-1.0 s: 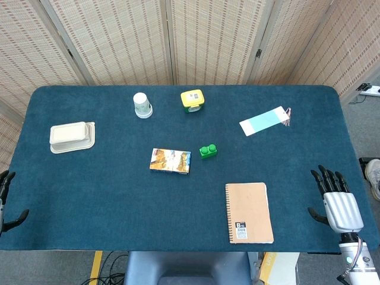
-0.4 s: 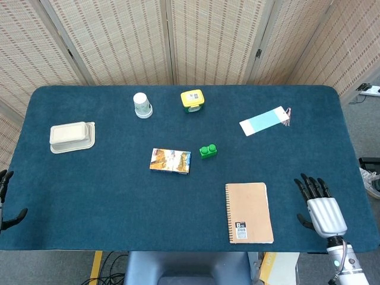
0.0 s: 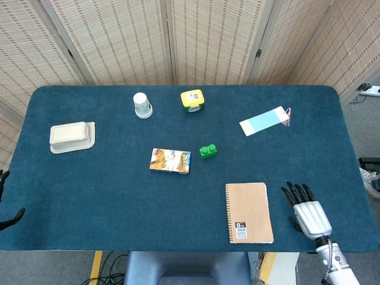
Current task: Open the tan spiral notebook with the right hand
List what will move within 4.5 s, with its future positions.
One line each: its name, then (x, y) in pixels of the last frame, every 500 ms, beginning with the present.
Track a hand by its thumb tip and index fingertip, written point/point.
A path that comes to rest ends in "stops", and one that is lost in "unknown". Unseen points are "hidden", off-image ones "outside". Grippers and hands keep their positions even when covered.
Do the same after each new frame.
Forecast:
tan spiral notebook: (249, 213) (249, 213) (249, 213) (248, 213) (246, 212) (239, 211) (227, 208) (214, 209) (204, 211) (204, 211)
left robot hand: (24, 209)/(9, 172) (23, 209)/(7, 172) (22, 209)/(6, 172) (20, 209)/(4, 172) (18, 207)/(1, 172) (14, 206)/(0, 173) outside outside outside outside
right robot hand: (290, 217)/(282, 188) (283, 216)/(271, 189) (274, 216)/(263, 187) (271, 214)/(261, 186) (268, 213)/(257, 184) (258, 209)/(246, 180) (233, 200)/(217, 173) (195, 196)/(176, 170) (200, 192)/(182, 165) (243, 185)/(232, 153)

